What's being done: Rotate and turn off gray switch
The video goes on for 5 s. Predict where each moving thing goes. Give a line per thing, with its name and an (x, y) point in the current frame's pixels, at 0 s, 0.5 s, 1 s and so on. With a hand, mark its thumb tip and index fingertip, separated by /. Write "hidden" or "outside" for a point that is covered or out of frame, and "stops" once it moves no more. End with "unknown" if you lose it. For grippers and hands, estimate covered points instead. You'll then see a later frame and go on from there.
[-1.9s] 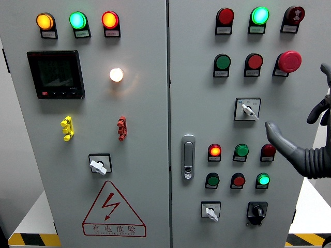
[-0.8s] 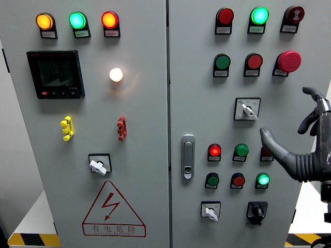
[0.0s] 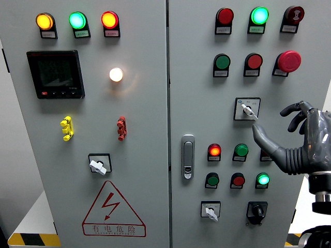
gray robot hand: (255, 126)/(281, 114) (248, 127)/(274, 116) (240, 126)/(265, 117) (236, 124)/(258, 116) (236, 121)/(256, 116) (237, 118)/(255, 116) (239, 117)/(256, 117) (240, 117)/(257, 117) (239, 116)/(255, 113) (240, 114)/(255, 115) (241, 114)/(255, 116)

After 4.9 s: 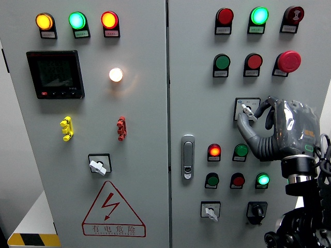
gray robot hand: (241, 114)/(255, 116) (241, 113)/(255, 116) (242, 112)/(255, 116) (242, 112)/(255, 115) (243, 111)/(255, 115) (243, 110)/(256, 115) (244, 109)/(256, 116) (244, 109)/(256, 118) (245, 108)/(256, 118) stops

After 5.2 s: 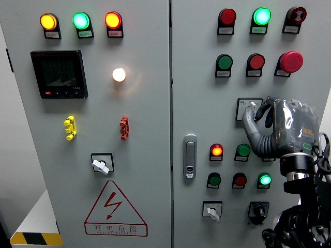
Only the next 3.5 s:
gray robot hand: (248, 107)/(256, 119) (250, 108)/(258, 117) (250, 114)/(262, 113) (256, 121)/(270, 112) (260, 126)/(278, 105) (262, 131)/(287, 97) (264, 132)/(297, 89) (263, 133)/(303, 83)

